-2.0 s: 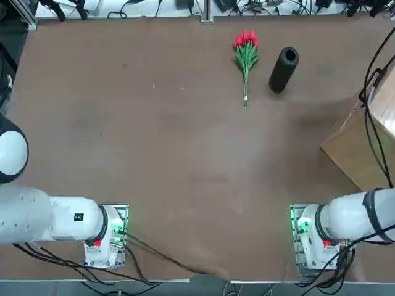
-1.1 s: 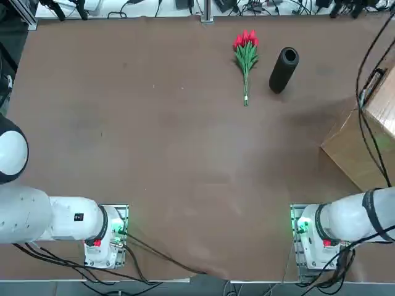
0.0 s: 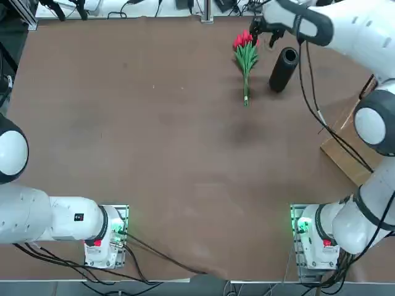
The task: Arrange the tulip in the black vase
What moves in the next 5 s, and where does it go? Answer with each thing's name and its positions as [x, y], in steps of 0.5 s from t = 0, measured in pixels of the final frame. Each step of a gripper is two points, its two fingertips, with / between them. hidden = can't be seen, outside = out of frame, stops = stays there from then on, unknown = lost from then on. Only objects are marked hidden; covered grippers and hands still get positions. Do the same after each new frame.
red tulip bouquet: [246, 60] [246, 60] [246, 60] [246, 60] [246, 60] [246, 60] [246, 60] [246, 60] [246, 60] [245, 52] [249, 32]
right gripper: [254, 44]/[271, 47] [243, 52]/[259, 55] [241, 61]/[256, 62] [239, 68]/[254, 69] [239, 70]/[254, 72] [239, 73]/[254, 74] [239, 77]/[253, 78] [240, 80]/[251, 81] [243, 78]/[248, 79] [242, 70]/[247, 70] [246, 49]/[250, 50]

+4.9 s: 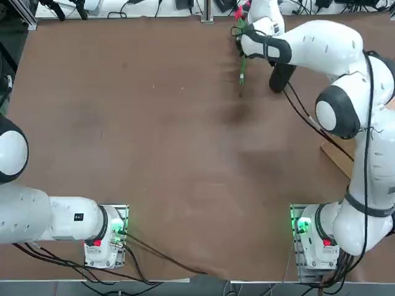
red tulip bouquet: [245, 37] [262, 16] [275, 4] [283, 3] [294, 2] hidden [314, 1] [316, 3] [316, 6] [314, 10] [313, 14]
right gripper: [241, 56]/[246, 57] [259, 28]/[263, 28] [271, 12]/[275, 13] [279, 9]/[283, 10] [290, 7]/[294, 9] [302, 10]/[304, 13] [306, 14]/[308, 17] [307, 17]/[309, 20] [306, 20]/[308, 24] [305, 25]/[307, 28] [304, 29]/[306, 32]

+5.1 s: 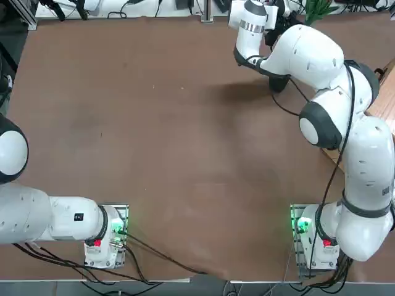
red tulip bouquet: [313, 15] [312, 17] [315, 26] [308, 34] [302, 41] [300, 43] [300, 43] hidden [299, 45] stops
right gripper: [303, 30]/[305, 33] [302, 31]/[304, 35] [303, 33]/[305, 37] [299, 38]/[300, 42] [294, 43]/[296, 47] [289, 38]/[290, 55] [294, 26]/[293, 44] [299, 11]/[297, 29] outside [343, 4]/[365, 6] [345, 6]/[368, 8]

